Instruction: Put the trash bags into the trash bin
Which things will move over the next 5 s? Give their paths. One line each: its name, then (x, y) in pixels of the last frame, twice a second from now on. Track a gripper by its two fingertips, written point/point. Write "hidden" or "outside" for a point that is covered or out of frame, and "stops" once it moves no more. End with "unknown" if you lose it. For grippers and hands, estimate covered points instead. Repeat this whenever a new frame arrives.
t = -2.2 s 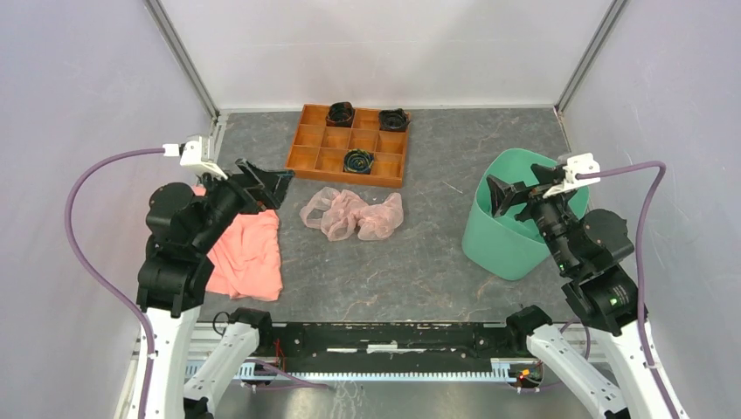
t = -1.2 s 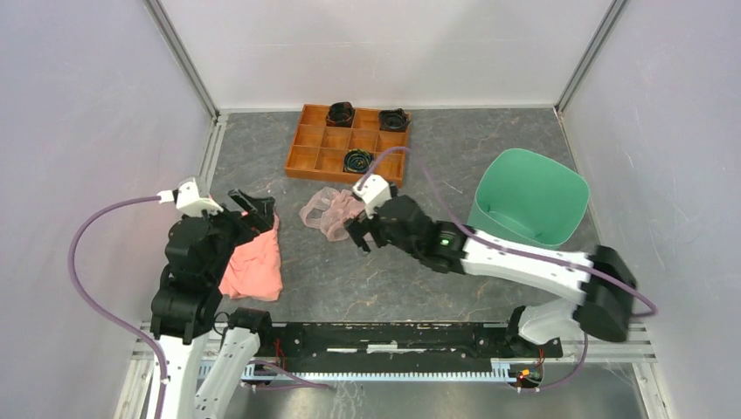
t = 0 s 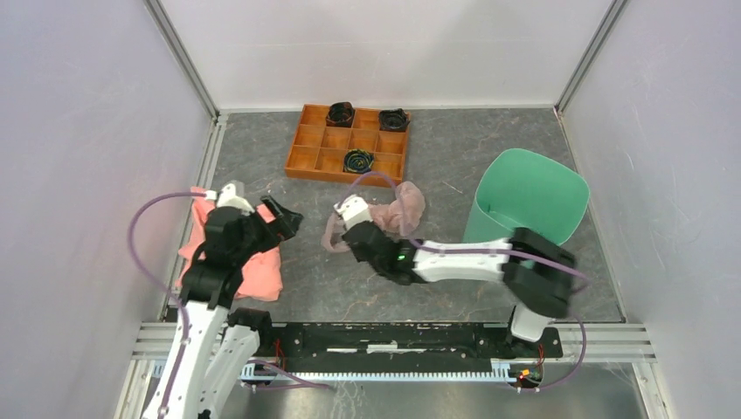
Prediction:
pink translucent trash bag: (380, 216) (378, 226) (368, 206) (356, 174) (343, 131) (330, 88) (332, 171) (322, 170) (320, 185) (315, 199) (321, 214)
robot's left gripper: (275, 229)/(300, 216) (325, 263)/(346, 249) (332, 252)/(332, 252) (295, 64)/(295, 64) (319, 232)/(319, 232) (234, 148)/(234, 148) (316, 176)/(316, 176) (299, 188)/(299, 188) (253, 164)/(253, 164) (263, 207)/(263, 207) (248, 196)/(248, 196)
robot's right gripper: (356, 234)/(356, 234) (360, 239)/(360, 239) (369, 236)/(369, 236) (385, 97)/(385, 97) (381, 242)/(381, 242) (447, 126)/(447, 126) (354, 192)/(354, 192) (365, 208)/(365, 208) (404, 173)/(404, 173) (388, 219)/(392, 214) (452, 207)/(490, 184)

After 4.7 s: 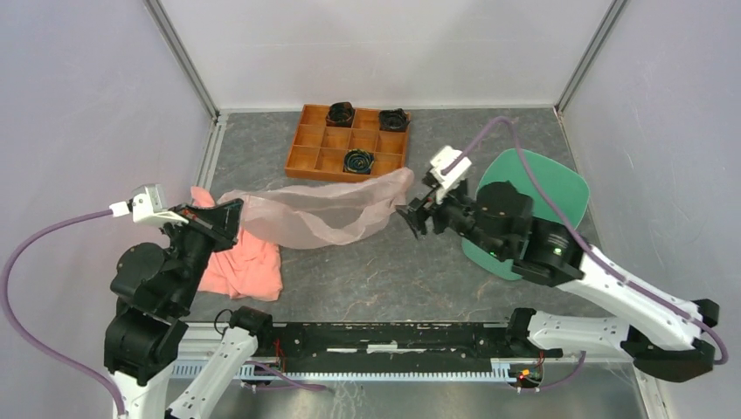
pink translucent trash bag: (317, 213) (324, 215) (311, 219) (284, 239) (275, 244) (251, 236) (274, 168) (337, 158) (388, 162) (422, 177) (421, 180)
green trash bin: (523, 213) (523, 213) (520, 222) (437, 225) (412, 229) stops
robot's left gripper: (240, 197)/(240, 197) (254, 194)/(254, 194) (233, 191)/(233, 191) (219, 192)/(219, 192) (215, 182)/(215, 182) (211, 164)/(211, 164) (245, 90)/(245, 90) (308, 60)/(308, 60) (399, 104)/(399, 104) (489, 180)/(489, 180) (484, 178)/(484, 178)
robot's right gripper: (398, 204)/(423, 179) (460, 220)/(494, 199) (455, 215)/(455, 215) (382, 241)/(382, 241) (378, 256)/(393, 223) (325, 245)/(338, 214) (363, 142)/(363, 142) (457, 148)/(457, 148) (449, 166)/(449, 166) (462, 191)/(468, 184) (426, 208)/(448, 176)

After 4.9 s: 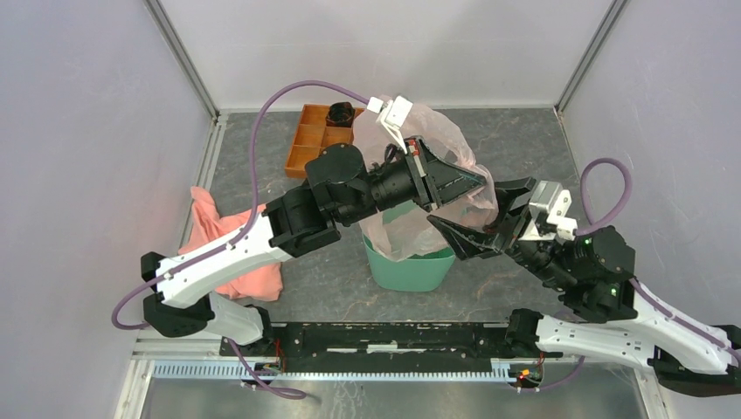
pink translucent trash bag: (421, 179) (420, 181) (414, 196) (409, 198) (413, 189) (422, 199) (417, 209) (410, 218) (408, 230) stops
robot's left gripper: (485, 178)/(485, 178) (466, 183)/(466, 183) (463, 205)/(463, 205) (436, 175)/(457, 187) (304, 151)/(341, 147) (380, 179)/(394, 180) (409, 214)/(420, 216) (364, 196)/(392, 201) (307, 208)/(341, 210) (337, 220)/(364, 224) (375, 213)/(400, 219)
robot's right gripper: (428, 213)/(449, 180) (439, 201)/(463, 168) (433, 207)/(435, 202) (431, 190)/(431, 190) (463, 176)/(463, 176) (461, 179)/(461, 179) (435, 175)/(435, 175) (418, 201)/(418, 201) (400, 210)/(400, 210) (398, 213)/(398, 213) (403, 206)/(405, 205)

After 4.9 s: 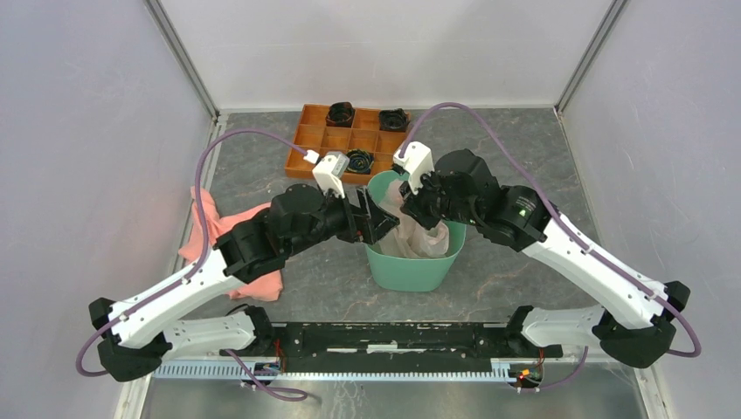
robot's left gripper: (371, 214)/(397, 219) (369, 201)/(395, 217) (392, 202)/(392, 202) (363, 199)/(363, 199) (355, 200)/(355, 200) (336, 207)/(336, 207) (323, 238)/(323, 238) (318, 253)/(322, 252) (320, 246)/(338, 246) (324, 208)/(349, 199) (331, 198)/(336, 195)
robot's right gripper: (402, 207)/(404, 206) (406, 198)/(406, 197) (403, 203)/(411, 193) (444, 214)/(477, 192) (460, 217)/(494, 202) (481, 213)/(481, 213) (493, 242)/(493, 242) (490, 261)/(496, 258) (476, 254)/(501, 235) (461, 257)/(484, 233) (457, 270)/(472, 241)

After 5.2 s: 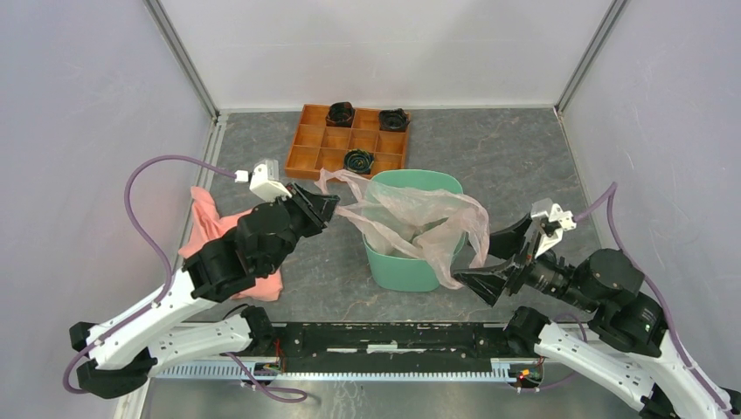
pink translucent trash bag: (413, 222) (416, 222) (417, 220) (418, 231) (419, 240) (411, 234) (410, 236) (414, 236) (417, 231) (413, 216) (415, 208)
robot's left gripper: (332, 198)/(336, 196) (334, 199)/(335, 198) (332, 199)/(333, 199) (332, 240)/(332, 240) (321, 259)/(321, 259) (329, 251)/(330, 250) (291, 243)/(313, 245) (320, 234)/(345, 240) (331, 208)/(331, 208) (339, 173)/(339, 173) (349, 184)/(349, 184)
robot's right gripper: (452, 271)/(466, 242) (456, 281)/(463, 249) (448, 271)/(462, 248) (487, 261)/(487, 261) (507, 275)/(507, 275) (475, 255)/(491, 252) (478, 277)/(500, 247) (458, 253)/(478, 223) (479, 198)/(479, 198) (475, 176)/(475, 176) (468, 182)/(469, 181)

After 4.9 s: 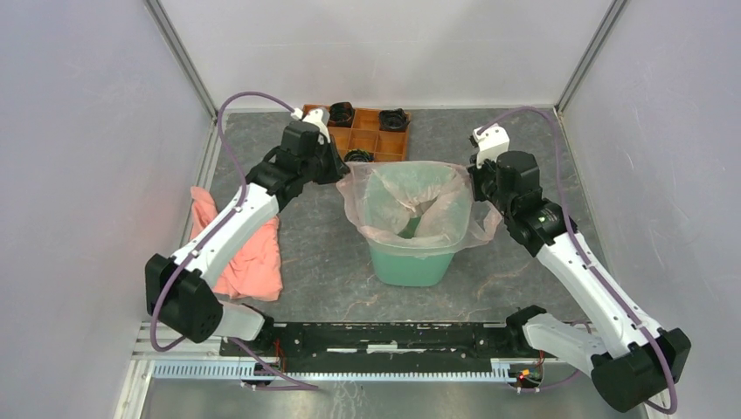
robot's left gripper: (348, 170)/(348, 170) (347, 213)/(347, 213) (342, 225)/(353, 222) (363, 249)/(363, 249) (357, 247)/(357, 247) (357, 247)/(357, 246) (357, 247)/(357, 246) (358, 250)/(358, 250) (356, 253)/(357, 252) (357, 254)/(360, 253) (333, 251)/(354, 246)
robot's right gripper: (473, 172)/(473, 172) (466, 205)/(488, 197) (464, 223)/(496, 215) (454, 250)/(471, 247) (490, 205)/(524, 202) (403, 232)/(412, 217) (419, 230)/(431, 219) (387, 217)/(396, 210) (411, 210)/(430, 197) (408, 235)/(424, 223) (408, 213)/(434, 194)

